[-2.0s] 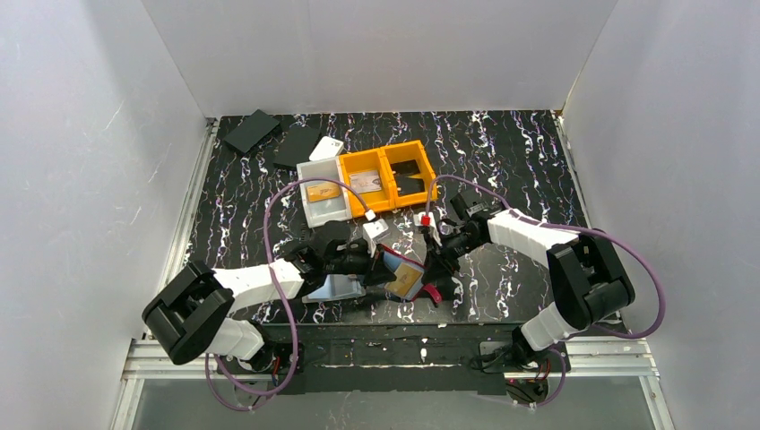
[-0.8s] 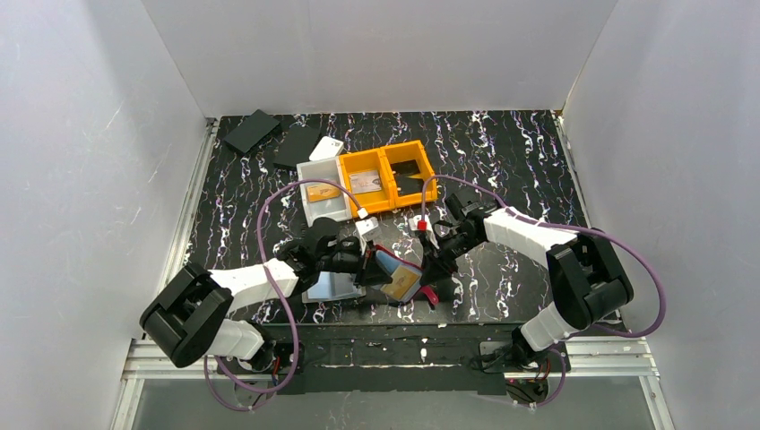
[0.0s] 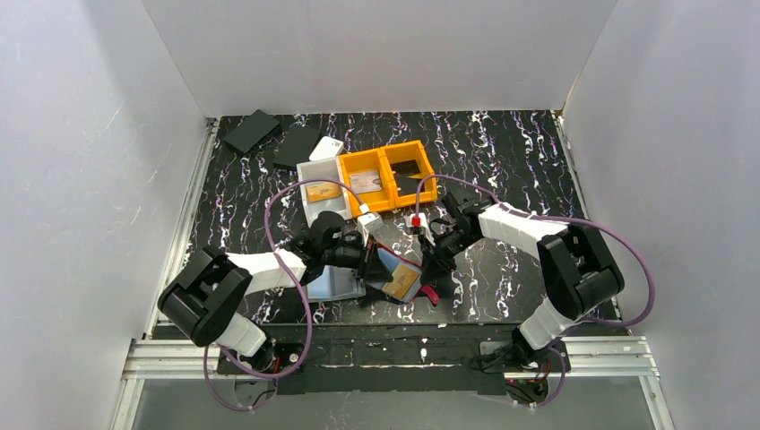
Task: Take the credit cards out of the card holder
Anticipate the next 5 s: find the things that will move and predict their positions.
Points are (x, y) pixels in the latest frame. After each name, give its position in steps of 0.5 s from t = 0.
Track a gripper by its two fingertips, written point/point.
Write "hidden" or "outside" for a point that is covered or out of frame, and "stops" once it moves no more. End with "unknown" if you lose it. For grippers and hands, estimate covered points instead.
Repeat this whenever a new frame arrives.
red card holder: (398, 273) (398, 273) (398, 271) (400, 269) (405, 266) (413, 266) stops
orange credit card: (401, 282) (400, 280) (395, 275) (391, 271) (388, 267) (395, 274) (412, 279) (412, 282) (411, 280) (406, 274) (383, 249)
left gripper: (392, 282)/(393, 278) (391, 282)/(392, 278) (386, 276)/(387, 273) (381, 273)/(382, 270) (380, 271)/(381, 267) (386, 277)/(388, 274) (404, 280)/(406, 277) (405, 282)/(408, 278) (406, 280)/(409, 276) (403, 274)/(406, 269) (377, 250)/(381, 246)
right gripper: (422, 283)/(427, 285) (422, 283)/(427, 285) (423, 282)/(429, 284) (427, 280)/(433, 283) (431, 278)/(438, 281) (443, 265)/(464, 269) (431, 268)/(442, 288) (428, 281)/(435, 284) (427, 279)/(433, 281) (426, 276)/(432, 277) (431, 265)/(435, 273)

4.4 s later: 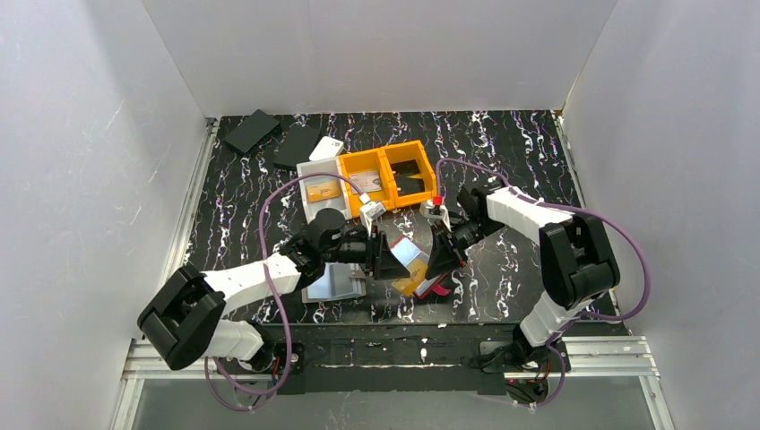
orange credit card: (410, 278) (387, 253) (364, 228) (341, 203) (328, 190) (327, 193) (327, 195) (326, 196) (326, 197) (325, 195) (325, 188)
left gripper: (407, 278)/(410, 273) (381, 254)/(385, 250) (355, 231)/(360, 227) (330, 207)/(335, 204) (314, 195)/(320, 193) (314, 198)/(320, 196) (313, 201)/(319, 199) (314, 202)/(320, 200) (314, 202)/(320, 200) (315, 200)/(321, 198) (313, 192)/(323, 189)
right gripper: (425, 278)/(431, 278) (430, 267)/(434, 273) (435, 256)/(438, 269) (440, 245)/(441, 264) stops

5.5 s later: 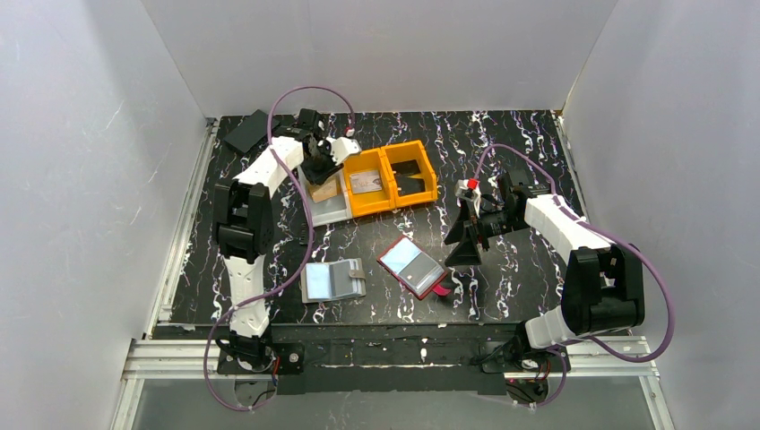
left gripper: (312, 184)/(324, 183) (309, 175)/(320, 174) (308, 225)/(325, 206) (313, 266)/(340, 246) (341, 288)/(371, 268) (390, 291)/(411, 265) (418, 291)/(437, 261) (420, 290)/(441, 259) (414, 288)/(433, 255) (408, 283)/(424, 248) (410, 284)/(425, 249)
right gripper: (444, 244)/(445, 265) (444, 245)/(445, 266) (458, 235)/(455, 258) (468, 233)/(463, 260) (475, 237)/(466, 264) (481, 234)/(470, 261) (484, 233)/(472, 259) (484, 233)/(471, 258) (473, 235)/(464, 259) (453, 239)/(452, 259) (443, 244)/(448, 259)

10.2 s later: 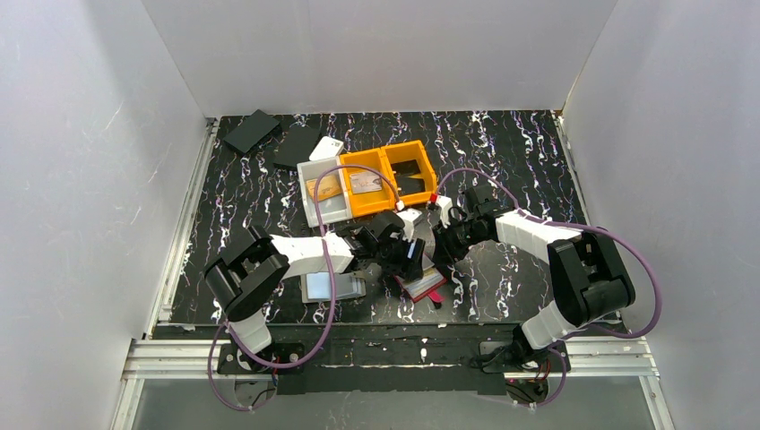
red card holder: (412, 271) (408, 270) (398, 268) (387, 266) (375, 264) (369, 263) (370, 262) (374, 259) (401, 253) (409, 253) (409, 255)
grey card holder: (332, 280) (332, 280) (332, 281) (328, 286) (325, 293) stops
left gripper: (412, 280)/(424, 245) (405, 272)/(415, 267) (396, 266)/(408, 264) (383, 264)/(395, 263) (371, 264)/(383, 264) (364, 263)/(376, 263) (358, 258)/(370, 259) (358, 253)/(370, 252) (382, 253)/(395, 247) (390, 256)/(402, 250) (388, 259)/(398, 253)
right gripper: (432, 259)/(437, 265) (435, 257)/(441, 261) (434, 257)/(440, 260) (433, 258)/(439, 262) (433, 260)/(439, 263) (432, 261)/(438, 264) (432, 261)/(438, 265) (431, 262)/(437, 265) (424, 259)/(427, 263) (418, 255)/(421, 258) (413, 250)/(416, 254)

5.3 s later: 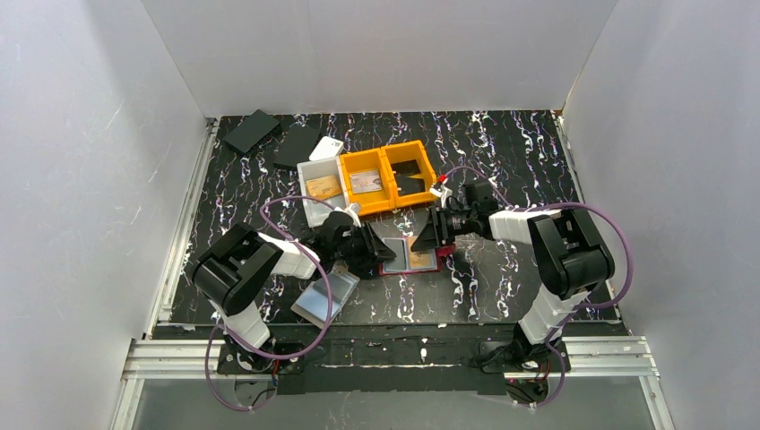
red card holder: (408, 255) (407, 255) (406, 249) (407, 237) (410, 233) (414, 230) (417, 228) (416, 229) (414, 229) stops
left gripper: (387, 261)/(397, 255) (389, 259)/(396, 253) (394, 252)/(399, 248) (401, 241)/(404, 237) (404, 236)/(408, 233) (407, 234)/(411, 230) (407, 233)/(411, 228) (406, 233)/(410, 229) (405, 234)/(408, 229) stops
right gripper: (410, 248)/(413, 252) (410, 246)/(413, 250) (414, 241)/(416, 245) (418, 235)/(420, 238) stops

